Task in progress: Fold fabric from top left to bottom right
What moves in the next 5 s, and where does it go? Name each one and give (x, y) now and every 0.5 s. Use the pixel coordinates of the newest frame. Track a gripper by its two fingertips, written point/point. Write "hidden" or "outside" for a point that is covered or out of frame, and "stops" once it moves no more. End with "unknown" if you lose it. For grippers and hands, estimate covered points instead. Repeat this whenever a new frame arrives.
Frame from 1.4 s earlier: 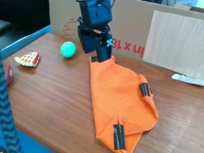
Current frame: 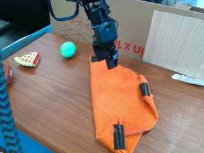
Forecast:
black robot gripper: (100, 60)/(111, 68) (102, 57)/(113, 65) (100, 57)/(110, 65) (95, 51)/(105, 60) (91, 47)/(100, 58) (93, 52)/(103, 62) (96, 55)/(104, 62) (98, 60)/(101, 62) (96, 59)/(101, 62) (94, 55)/(103, 62) (93, 55)/(104, 65)

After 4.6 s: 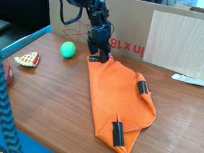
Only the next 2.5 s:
orange cloth with black tape: (117, 100) (118, 100) (120, 102) (121, 105) (121, 114) (120, 123)
black robot gripper: (93, 54)/(104, 63) (95, 56)/(105, 65) (107, 61)/(114, 66) (118, 65)/(122, 67) (119, 79)/(123, 81) (118, 93)/(122, 95)

